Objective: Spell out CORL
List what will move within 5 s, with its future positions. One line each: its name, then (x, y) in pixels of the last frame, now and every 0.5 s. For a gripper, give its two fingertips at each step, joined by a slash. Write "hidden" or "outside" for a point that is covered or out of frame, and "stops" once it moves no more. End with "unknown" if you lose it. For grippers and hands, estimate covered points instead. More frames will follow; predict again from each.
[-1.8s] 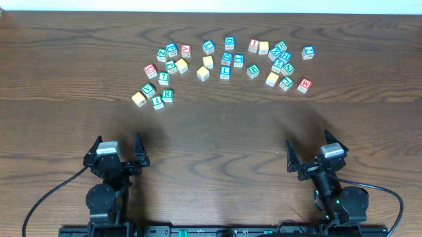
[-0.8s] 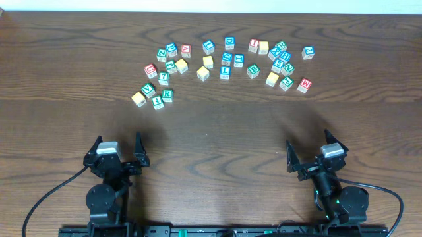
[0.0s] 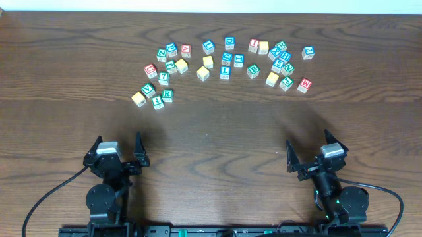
robot's left gripper: (103, 137)/(138, 133) (103, 137)/(138, 133) (103, 137)/(138, 133) (101, 134)/(136, 130) (100, 99)/(138, 97) (131, 44)/(166, 46) (180, 36)/(209, 44) (177, 49)/(205, 48) (186, 45)/(213, 44) (188, 42)/(216, 42) (191, 56)/(214, 57)

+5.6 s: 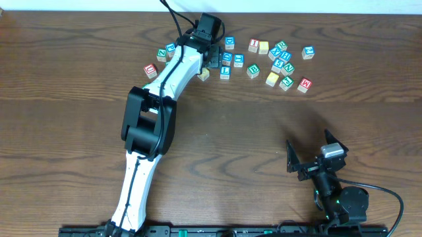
yellow letter block: hidden hidden hidden hidden hidden (196, 93) (205, 99) (208, 100) stops
robot's left gripper: (192, 57)/(214, 58) (193, 60)/(213, 59) (199, 60)/(207, 60) (201, 60)/(208, 60) (195, 50)/(203, 49) (192, 91)/(200, 90) (201, 93)/(208, 92) (207, 98)/(214, 97) (204, 100)/(215, 99) (202, 96)/(219, 95) (185, 74)/(208, 73)

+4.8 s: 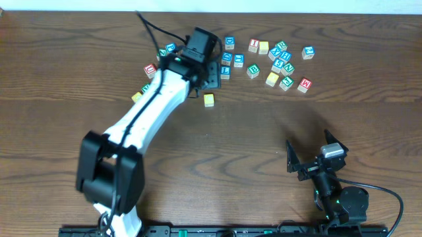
robot's left gripper: (194, 78)/(215, 76) (181, 81)/(205, 80) (180, 84)/(204, 83) (180, 84)/(204, 83) (180, 83)/(204, 83) (171, 70)/(197, 70) (142, 66)/(169, 62) stops
robot's right gripper: (288, 141)/(322, 131) (288, 141)/(322, 131) (288, 141)/(322, 131) (289, 139)/(324, 129) (294, 128)/(333, 117) (290, 93)/(325, 80) (277, 71)/(308, 61) (274, 70)/(304, 65) (280, 50)/(313, 57) (261, 56)/(290, 64) (258, 67)/(273, 73)

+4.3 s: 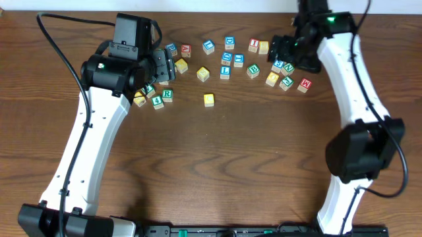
yellow letter block: (272, 79) (272, 79) (272, 79) (272, 79) (272, 79) (271, 79) (270, 79) hidden hidden hidden (263, 78)
robot's right gripper: (269, 58)/(300, 66) (256, 62)/(273, 68) (260, 69)/(274, 75) (261, 71)/(277, 76) (262, 72)/(276, 77) (263, 78)/(277, 83) (267, 77)/(276, 79) (260, 83)/(268, 84) (246, 89)/(258, 89) (259, 83)/(273, 86) (258, 71)/(271, 74)

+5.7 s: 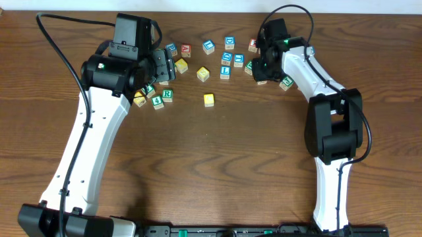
yellow letter block: (261, 78) (251, 84) (238, 91) hidden (226, 97) stops
robot's left gripper: (142, 67)/(169, 63) (142, 67)/(169, 63) (142, 67)/(169, 63) (142, 67)/(169, 63) (142, 67)/(169, 63) (142, 67)/(169, 63) (142, 67)/(169, 63) (142, 67)/(169, 63) (142, 67)/(169, 63) (155, 79)/(170, 77) (176, 93)/(177, 93)
robot's right gripper: (255, 75)/(264, 74) (251, 81)/(257, 80) (232, 92)/(237, 88) (221, 103)/(227, 92) (219, 96)/(238, 77) (243, 85)/(246, 84) (244, 94)/(244, 94) (234, 96)/(234, 96) (230, 92)/(230, 92) (234, 95)/(234, 95) (234, 97)/(234, 97)

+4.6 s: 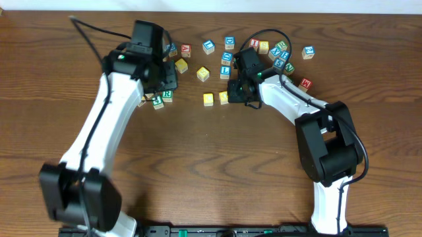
robot's left gripper: (162, 83)/(172, 81) (180, 94)/(181, 94) (193, 98)/(194, 97) (199, 100)/(200, 100) (204, 101)/(205, 101) (207, 102)/(207, 102) (208, 99)/(209, 98) (208, 98)/(209, 98) (208, 97)/(209, 97) (208, 96)/(209, 96) (202, 95)/(203, 95)
robot's right gripper: (235, 95)/(235, 95) (234, 97)/(234, 97) (235, 97)/(235, 97) (235, 97)/(235, 97) (235, 97)/(235, 97) (235, 99)/(235, 99) (234, 99)/(234, 99) (231, 102)/(231, 102) (230, 99)/(230, 99) (233, 92)/(233, 92) (226, 82)/(226, 82)

